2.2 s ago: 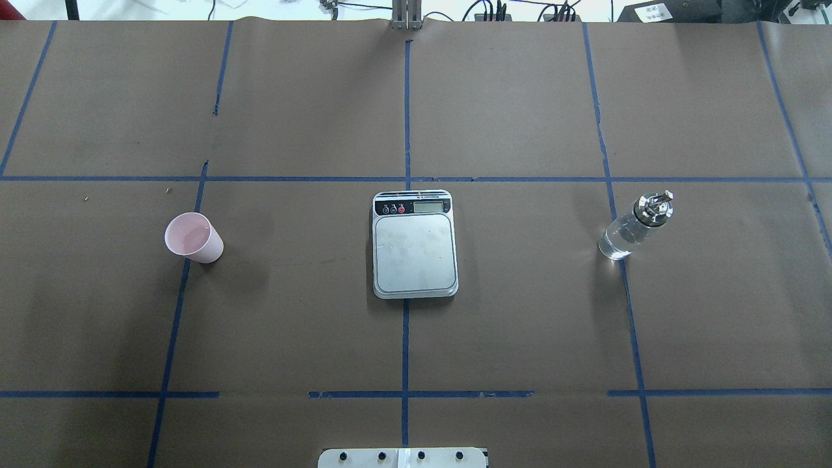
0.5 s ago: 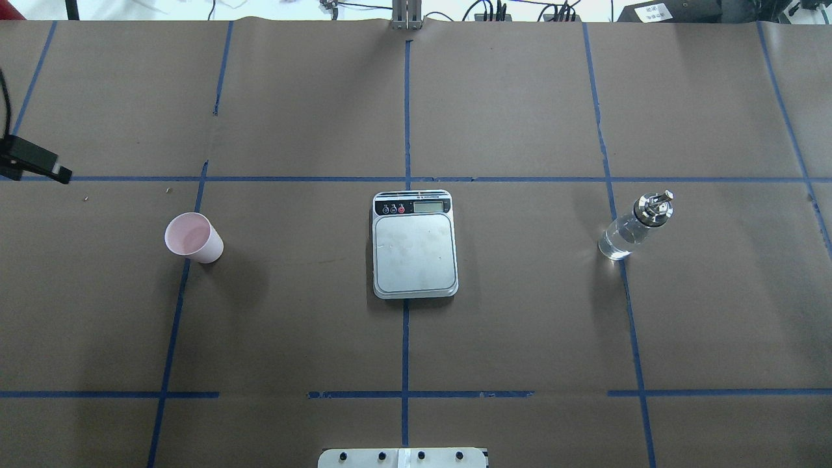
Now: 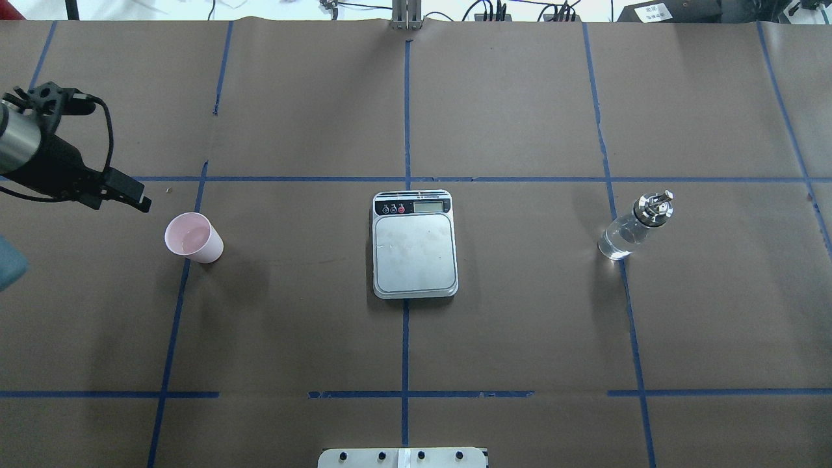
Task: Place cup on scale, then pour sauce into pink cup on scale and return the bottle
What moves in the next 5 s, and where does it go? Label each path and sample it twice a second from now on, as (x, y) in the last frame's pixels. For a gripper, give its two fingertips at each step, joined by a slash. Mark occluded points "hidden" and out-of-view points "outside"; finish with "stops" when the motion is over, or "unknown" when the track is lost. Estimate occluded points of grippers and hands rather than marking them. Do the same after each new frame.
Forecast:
pink cup: (194, 238) (194, 238) (198, 237) (203, 237) (235, 207) (318, 198) (382, 208) (417, 227) stops
robot's left gripper: (115, 213)/(161, 215) (133, 223)/(178, 226) (151, 229)/(189, 231) (177, 232)/(187, 232) (207, 206)/(209, 206) (297, 199)/(299, 199) (378, 216)/(380, 216) (393, 225)/(394, 225) (393, 226)/(394, 226) (392, 226)/(394, 226) (383, 227)/(403, 225)

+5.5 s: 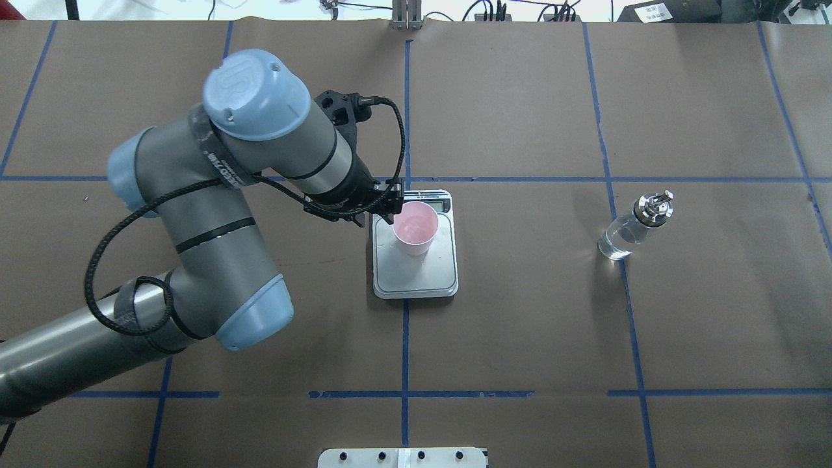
robot's left gripper: (363, 220)/(389, 217) (331, 189)/(357, 185) (279, 180)/(306, 175) (234, 159)/(261, 157) (188, 153)/(218, 155) (177, 150)/(206, 151) (169, 148)/(199, 150) stops
robot's right gripper: outside (784, 199)/(821, 187) (703, 251)/(744, 243) (649, 278)/(694, 273) (614, 252)/(663, 248) (618, 233)/(669, 231) (615, 232)/(667, 231) (610, 233)/(661, 232) (604, 234)/(654, 233) (605, 236)/(653, 235) (600, 229)/(647, 228)

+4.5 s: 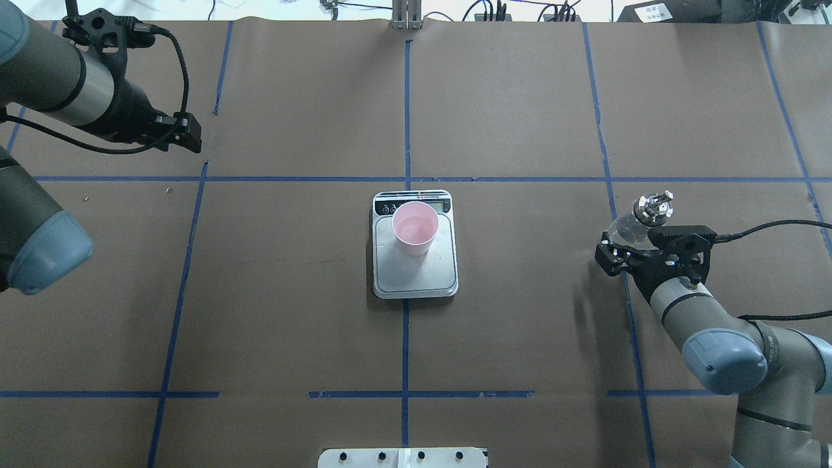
clear glass bottle with metal spout: (633, 227) (633, 227) (634, 224) (638, 222) (631, 219) (609, 207) (586, 196) (543, 188) (514, 184) (503, 186) (504, 188)
robot's left gripper: (167, 144)/(197, 146) (164, 144)/(195, 146) (158, 142)/(190, 144) (158, 142)/(190, 143) (160, 142)/(191, 143) (157, 143)/(189, 145) (153, 143)/(186, 147) (152, 143)/(184, 146) stops
robot's right gripper: (605, 236)/(653, 235) (600, 229)/(647, 228) (600, 218)/(648, 219) (606, 217)/(652, 218) (609, 212)/(642, 213) (595, 195)/(632, 194) (562, 191)/(601, 186) (514, 182)/(552, 174) (505, 187)/(540, 173) (499, 184)/(526, 166) (504, 184)/(525, 164)

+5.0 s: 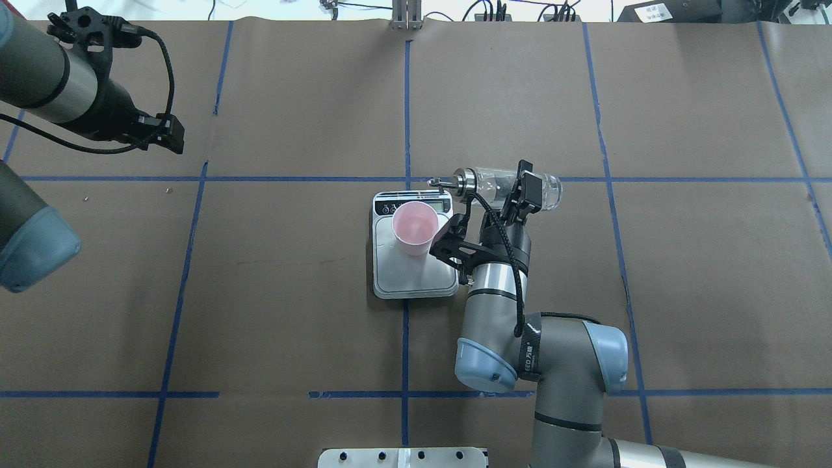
robot's left gripper: (146, 143)/(179, 147) (142, 144)/(182, 149) (142, 144)/(182, 149) (135, 144)/(184, 149) (122, 143)/(180, 149) (115, 141)/(174, 148) (115, 143)/(174, 149) (116, 143)/(174, 149) (118, 141)/(176, 147) stops
robot's right gripper: (505, 184)/(525, 164) (515, 183)/(529, 163) (517, 183)/(526, 161) (516, 183)/(521, 161) (518, 181)/(517, 159) (521, 178)/(516, 156) (521, 173)/(514, 151) (523, 171)/(515, 149) (531, 171)/(527, 147) (520, 188)/(533, 166) (502, 197)/(534, 180)

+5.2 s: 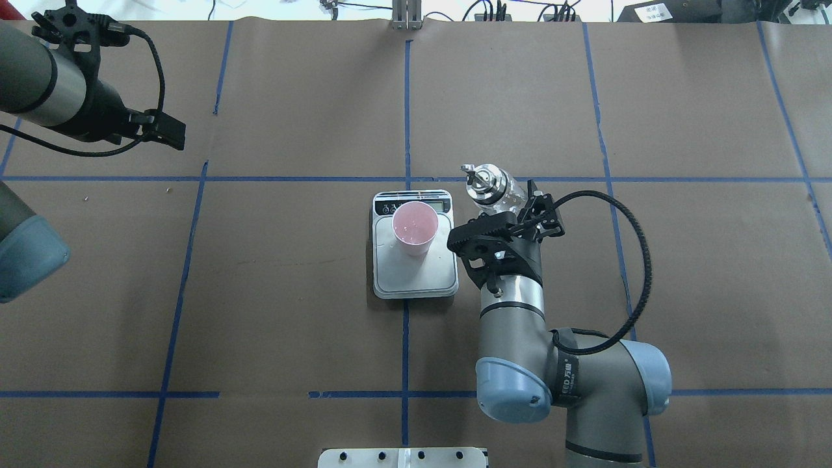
clear glass bottle with metal spout: (502, 198) (542, 206) (602, 211) (622, 216) stops
robot's left gripper: (120, 137)/(179, 143) (125, 133)/(184, 139) (137, 122)/(195, 130) (139, 116)/(196, 124) (140, 114)/(198, 121) stops
robot's right gripper: (495, 198)/(531, 185) (527, 202)/(566, 198) (572, 200)/(608, 203) (596, 202)/(632, 205) (602, 208)/(636, 211) (603, 209)/(637, 211) (604, 210)/(638, 213) (598, 213)/(647, 217) (598, 220)/(648, 224) (606, 237)/(656, 238) (631, 257)/(679, 257)

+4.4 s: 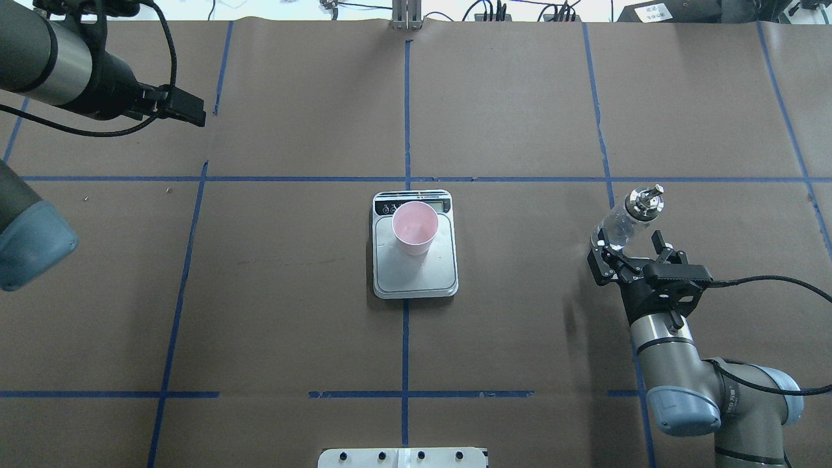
robot's left gripper: (143, 113)/(200, 119) (144, 113)/(202, 119) (143, 114)/(201, 119) (123, 111)/(179, 124) (36, 105)/(90, 126) outside outside outside outside outside outside
robot's right gripper: (603, 231)/(653, 234) (623, 252)/(672, 253) (670, 269)/(717, 267) (700, 254)/(747, 250) (733, 220)/(779, 217) (781, 209)/(826, 201) outside outside outside outside outside

